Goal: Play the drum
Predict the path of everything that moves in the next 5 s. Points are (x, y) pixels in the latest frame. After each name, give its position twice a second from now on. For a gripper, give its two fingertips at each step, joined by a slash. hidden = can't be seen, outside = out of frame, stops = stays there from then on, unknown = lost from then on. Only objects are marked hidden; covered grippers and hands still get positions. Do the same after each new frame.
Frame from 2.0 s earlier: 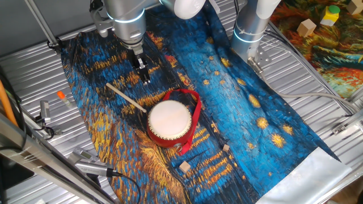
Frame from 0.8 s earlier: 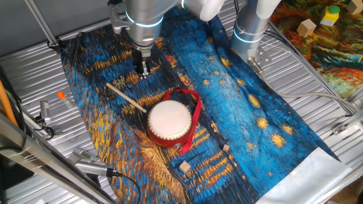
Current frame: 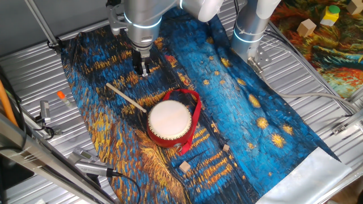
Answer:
gripper: (140, 77)/(140, 77) (140, 77)/(140, 77) (140, 77)/(140, 77) (140, 77)/(140, 77) (140, 77)/(140, 77) (140, 76)/(140, 76) (136, 70)/(136, 70) (122, 64)/(122, 64) (115, 69)/(115, 69) (116, 76)/(116, 76) (116, 76)/(116, 76)

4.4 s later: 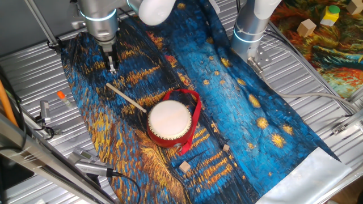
gripper: (115, 75)/(115, 75) (116, 76)/(116, 76) (117, 76)/(117, 76) (116, 78)/(116, 78) (115, 79)/(115, 79) (116, 79)/(116, 79) (116, 78)/(116, 78) (113, 82)/(113, 82) (111, 88)/(111, 88) stops

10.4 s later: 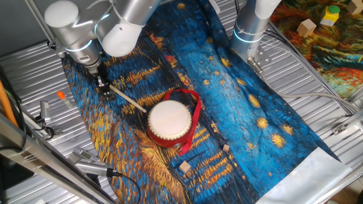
wooden drumstick: (126, 97) (127, 97) (127, 97) (127, 97) (129, 96) (133, 85) (135, 78) (137, 68) (139, 66) (136, 77) (130, 87)
gripper: (111, 94)/(109, 84) (112, 93)/(111, 86) (112, 93)/(111, 85) (113, 89)/(111, 82) (112, 91)/(111, 84) (112, 90)/(111, 86) (112, 87)/(112, 85) (115, 78)/(115, 76) (117, 77)/(117, 75) (112, 89)/(112, 86) (105, 98)/(105, 95)

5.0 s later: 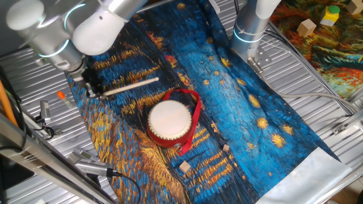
wooden drumstick: (130, 87) (133, 99) (137, 107) (140, 111) (140, 112) (140, 107) (140, 105) (140, 103) (138, 102) (138, 107) (139, 111)
gripper: (105, 98)/(105, 95) (107, 110)/(106, 107) (112, 117)/(111, 115) (114, 122)/(114, 119) (114, 122)/(113, 119) (112, 116)/(111, 113) (110, 114)/(110, 111) (110, 113)/(110, 110) (111, 113)/(111, 110) (113, 120)/(113, 117) (114, 122)/(114, 119)

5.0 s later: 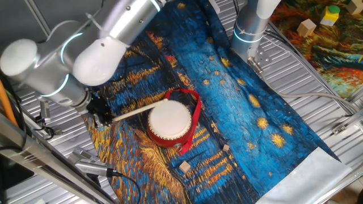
wooden drumstick: (139, 111) (140, 105) (140, 107) (140, 109) (140, 109) (139, 109) (139, 107) (136, 109) (130, 122) (131, 125) (133, 126)
gripper: (115, 123)/(114, 120) (114, 118)/(113, 116) (113, 120)/(112, 117) (113, 120)/(113, 118) (112, 120)/(112, 118) (113, 120)/(113, 118) (113, 119)/(113, 117) (112, 121)/(111, 119) (106, 136)/(105, 134) (104, 141)/(104, 138) (105, 140)/(105, 137)

